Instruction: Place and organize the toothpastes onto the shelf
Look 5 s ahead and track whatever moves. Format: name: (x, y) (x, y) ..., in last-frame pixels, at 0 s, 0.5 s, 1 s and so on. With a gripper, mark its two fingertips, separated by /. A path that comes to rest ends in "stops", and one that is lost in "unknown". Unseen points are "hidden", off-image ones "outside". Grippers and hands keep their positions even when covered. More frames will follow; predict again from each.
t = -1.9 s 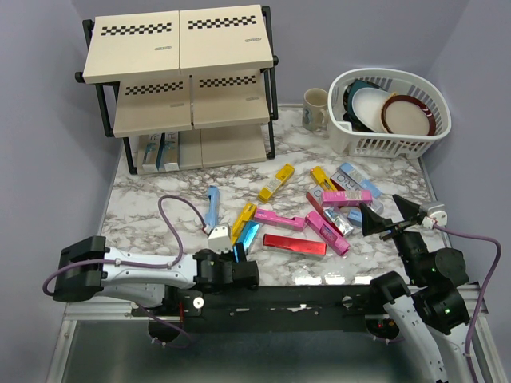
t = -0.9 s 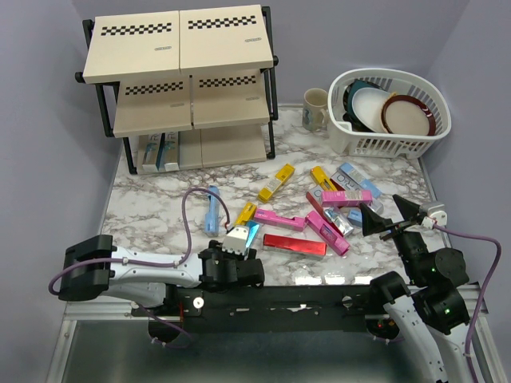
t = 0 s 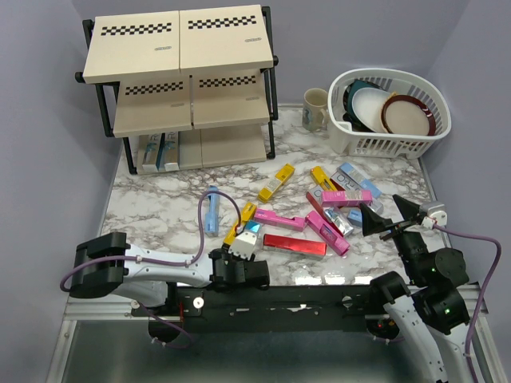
blue and silver toothpaste box: (247, 239) (248, 231) (226, 193) (206, 166) (197, 162) (195, 157) (193, 156) stops
robot's left gripper: (226, 270)/(239, 275) (231, 265)/(243, 268) (225, 226)/(234, 224) (211, 190)/(217, 186) (205, 184)/(210, 179) (202, 172)/(206, 166) (199, 173)/(204, 164) (193, 178)/(196, 166) (191, 181)/(194, 163) (183, 186)/(190, 167) (185, 192)/(197, 176)

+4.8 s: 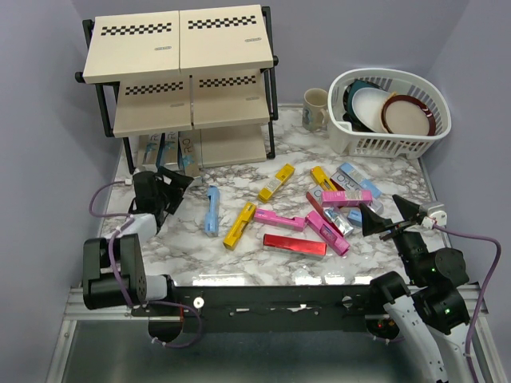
blue and silver toothpaste box: (191, 159) (190, 158) (189, 155) (188, 151) stops
robot's left gripper: (182, 196)/(192, 178) (191, 196)/(204, 180) (192, 181)/(203, 167) (189, 164)/(200, 151) (184, 162)/(197, 149) (195, 179)/(210, 167) (193, 173)/(208, 162) (186, 165)/(201, 153) (179, 166)/(197, 153) (140, 187)/(149, 167) (133, 173)/(136, 154)

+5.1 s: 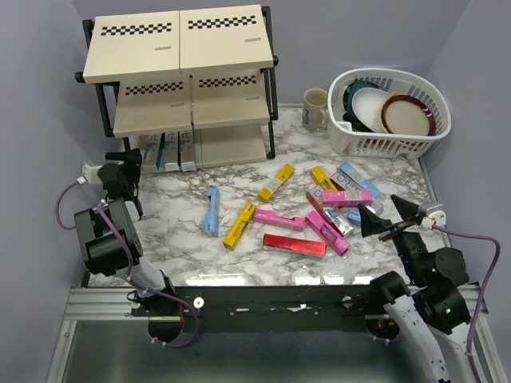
robot's left gripper: (133, 167)/(136, 149) (136, 161)/(139, 143) (145, 159)/(148, 143) (148, 162)/(152, 146) (144, 172)/(151, 152) (169, 181)/(187, 166) (192, 192)/(217, 187) (169, 194)/(197, 192) (156, 196)/(185, 193) (152, 197)/(180, 192) (153, 196)/(181, 191)
robot's right gripper: (360, 203)/(391, 194) (360, 203)/(391, 194) (360, 203)/(391, 194) (360, 203)/(391, 194) (360, 203)/(391, 194) (361, 203)/(392, 194) (357, 202)/(386, 190) (310, 219)/(328, 206) (287, 246)/(301, 228) (271, 259)/(281, 236) (276, 268)/(285, 245)

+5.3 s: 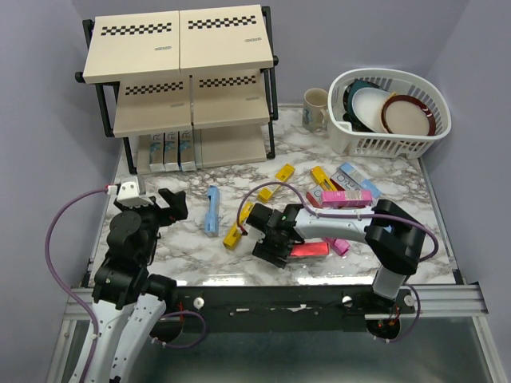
red and silver toothpaste box: (297, 251) (298, 263) (291, 259) (291, 233) (300, 228) (308, 225) (311, 225) (312, 225) (312, 226) (308, 223) (304, 219)
robot's left gripper: (155, 196)/(183, 191) (159, 195)/(186, 191) (174, 194)/(199, 193) (192, 200)/(215, 201) (234, 210)/(257, 219) (268, 229)/(290, 249) (279, 234)/(301, 254) (285, 235)/(307, 255) (287, 233)/(308, 249) (291, 236)/(308, 248) (294, 238)/(306, 247)
robot's right gripper: (279, 266)/(286, 247) (281, 263)/(286, 252) (271, 253)/(279, 244) (278, 220)/(288, 218) (295, 207)/(302, 209) (308, 206)/(313, 210) (310, 210)/(315, 214) stops

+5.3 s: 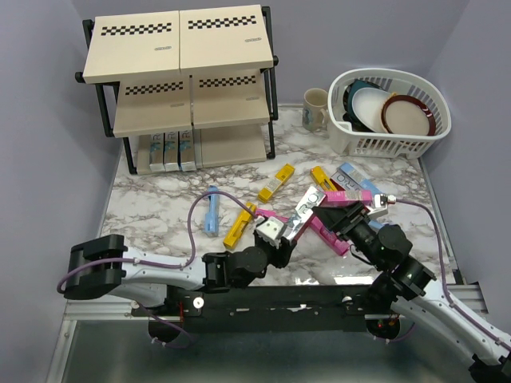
red and silver toothpaste box: (301, 217) (240, 171) (183, 144) (141, 130) (135, 119) (133, 112) (130, 107) stops
robot's left gripper: (284, 233)/(296, 241) (232, 192)/(246, 195) (161, 157)/(178, 155) (131, 137)/(148, 133) (129, 127)/(144, 123) (126, 120)/(141, 118) (121, 114)/(138, 113) (114, 111)/(140, 110) (110, 132)/(140, 125) (141, 166)/(169, 161) (142, 177)/(172, 174)
robot's right gripper: (314, 207)/(322, 214) (332, 203)/(346, 206) (339, 206)/(359, 207) (335, 207)/(358, 202) (321, 214)/(342, 202) (322, 217)/(342, 203) (321, 218)/(341, 204) (318, 218)/(338, 204) (316, 220)/(337, 207) (309, 214)/(335, 208) (317, 209)/(343, 207)

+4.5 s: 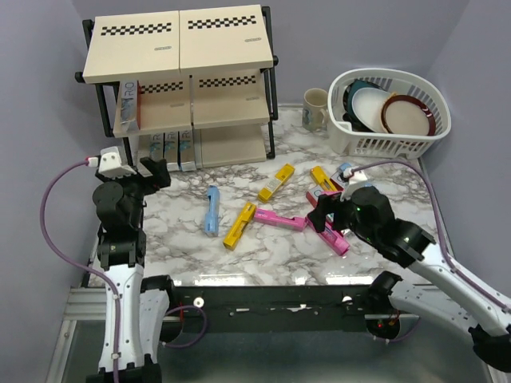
pink toothpaste box: (327, 233) (327, 233) (327, 233) (327, 233) (327, 233) (325, 234) (322, 236) (318, 238) (314, 240) (310, 243) (310, 243)
robot's left gripper: (136, 165)/(164, 158) (143, 177)/(173, 173) (117, 190)/(148, 181) (112, 194)/(142, 183) (115, 193)/(146, 183) (119, 191)/(150, 183) (135, 185)/(165, 180) (163, 179)/(191, 182) (197, 180)/(220, 187) (263, 204)/(285, 220) (306, 219)/(333, 236)
robot's right gripper: (309, 214)/(335, 207) (316, 210)/(342, 208) (311, 200)/(333, 198) (309, 198)/(330, 196) (311, 203)/(332, 200) (302, 207)/(321, 203) (303, 209)/(321, 204) (304, 209)/(319, 205) (306, 207)/(321, 205) (311, 201)/(326, 202) (313, 203)/(328, 207)

